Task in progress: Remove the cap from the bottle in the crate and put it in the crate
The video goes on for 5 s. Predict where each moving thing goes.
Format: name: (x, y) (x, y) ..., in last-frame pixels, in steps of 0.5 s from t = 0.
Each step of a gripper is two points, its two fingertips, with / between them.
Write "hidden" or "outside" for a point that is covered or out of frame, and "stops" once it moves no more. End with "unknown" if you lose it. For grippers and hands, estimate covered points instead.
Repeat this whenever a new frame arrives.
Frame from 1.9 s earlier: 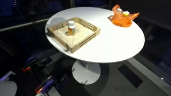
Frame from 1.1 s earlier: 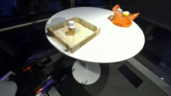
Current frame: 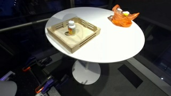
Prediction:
gripper: outside outside (57, 6)/(46, 4) (63, 14)/(54, 10) (65, 14)/(56, 10) (67, 19)/(59, 15) (71, 20)/(63, 16) (73, 23)/(66, 19) (73, 24)/(67, 20) (73, 25)/(68, 22) (73, 24)/(70, 23)

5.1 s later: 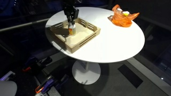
gripper: (73, 24)/(70, 23) (73, 25)/(70, 23) (72, 26)/(69, 24) (72, 24)/(70, 22) (75, 20)/(72, 18) (73, 22)/(70, 20) (72, 24)/(69, 22) (71, 25)/(69, 23) (69, 26)/(68, 24) (70, 25)/(69, 23) (75, 23)/(72, 21)

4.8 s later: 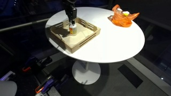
white bottle cap: (72, 22) (74, 18) (72, 18) (71, 22) (67, 25) (67, 25) (70, 24) (71, 24) stops
white pill bottle with orange label: (73, 29) (75, 25) (73, 25) (71, 29) (68, 33) (68, 33) (71, 31) stops
gripper: (73, 24)/(71, 22) (76, 20)/(72, 19) (75, 18)/(70, 17) (73, 24)/(69, 22) (69, 27)/(66, 26) (68, 27)/(66, 25) (71, 26)/(69, 24) (72, 25)/(68, 21) (72, 24)/(67, 19) (73, 24)/(67, 20) (74, 24)/(67, 21)

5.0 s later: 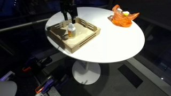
white bottle cap: (71, 25) (71, 25) (70, 24) (71, 23) (74, 23) (78, 26) (80, 30) (82, 32) (83, 35) stops
gripper: (74, 24)/(67, 21) (73, 25)/(68, 23) (72, 25)/(69, 24) (73, 24)/(70, 23) (76, 25)/(73, 23) (80, 28)/(77, 26) (82, 32)/(79, 30) (84, 33)/(81, 31) (86, 32)/(81, 29) (85, 27)/(79, 23) (84, 16)/(76, 13)

